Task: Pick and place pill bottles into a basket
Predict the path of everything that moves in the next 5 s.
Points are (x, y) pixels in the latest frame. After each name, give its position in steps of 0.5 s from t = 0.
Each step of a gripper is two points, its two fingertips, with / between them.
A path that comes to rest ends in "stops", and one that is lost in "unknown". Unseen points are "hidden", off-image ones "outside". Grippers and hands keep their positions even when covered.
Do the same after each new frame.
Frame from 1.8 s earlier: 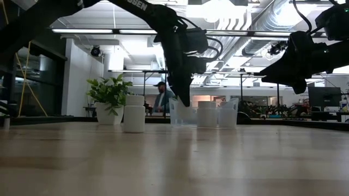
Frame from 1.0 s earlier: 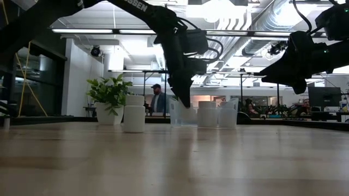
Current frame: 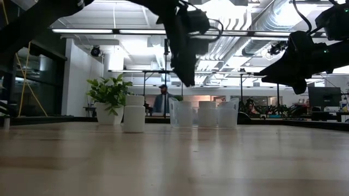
robot's left gripper: (186, 85)/(191, 84) (216, 35)/(224, 25) (218, 26)/(224, 15) (217, 18)/(220, 3) outside (208, 9)/outside (139, 19)/(141, 2) (138, 22)/(140, 5) (136, 35)/(137, 22) (140, 57)/(137, 48) (141, 88)/(135, 81)
robot's right gripper: (260, 75)/(262, 80) (260, 74)/(262, 80) (260, 74)/(262, 80) (260, 75)/(262, 80) (260, 74)/(262, 80) (261, 74)/(262, 81) (260, 68)/(260, 75) (268, 35)/(266, 37) (266, 43)/(264, 45) (265, 45)/(264, 48) (264, 48)/(263, 50)

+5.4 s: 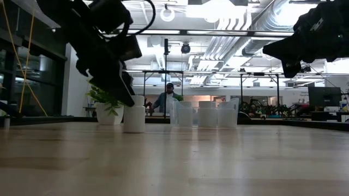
white pill bottle: (134, 114) (134, 114) (134, 114) (160, 87) (172, 67) (181, 56) (188, 42) (191, 47) (193, 64) (194, 80) (192, 94)
robot's left gripper: (138, 108)/(132, 105) (139, 117)/(134, 116) (139, 116)/(135, 116) (162, 91)/(162, 88) (172, 71)/(174, 67) (179, 60)/(184, 54) (187, 47)/(193, 41) (195, 33)/(201, 27) (199, 58)/(205, 56) (193, 80)/(198, 79) (193, 93)/(199, 93)

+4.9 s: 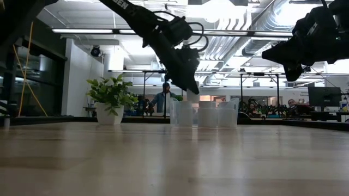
white pill bottle: (193, 92) (192, 101) (193, 106) (193, 109) (195, 113) stops
robot's left gripper: (192, 91)/(198, 91) (194, 95)/(200, 95) (192, 102)/(198, 102) (194, 101)/(200, 101) (194, 101)/(201, 101) (194, 101)/(201, 101) (201, 86)/(208, 84) (227, 46)/(234, 38) (260, 5)/(262, 0) outside outside

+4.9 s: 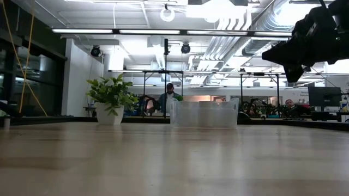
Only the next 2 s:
robot's left gripper: outside (102, 7)/(101, 6) (86, 32)/(85, 31) (85, 39)/(84, 38) (85, 45)/(84, 44)
robot's right gripper: (262, 57)/(262, 58) (262, 52)/(262, 53) (265, 43)/(265, 43) (266, 36)/(266, 36) (267, 46)/(267, 46)

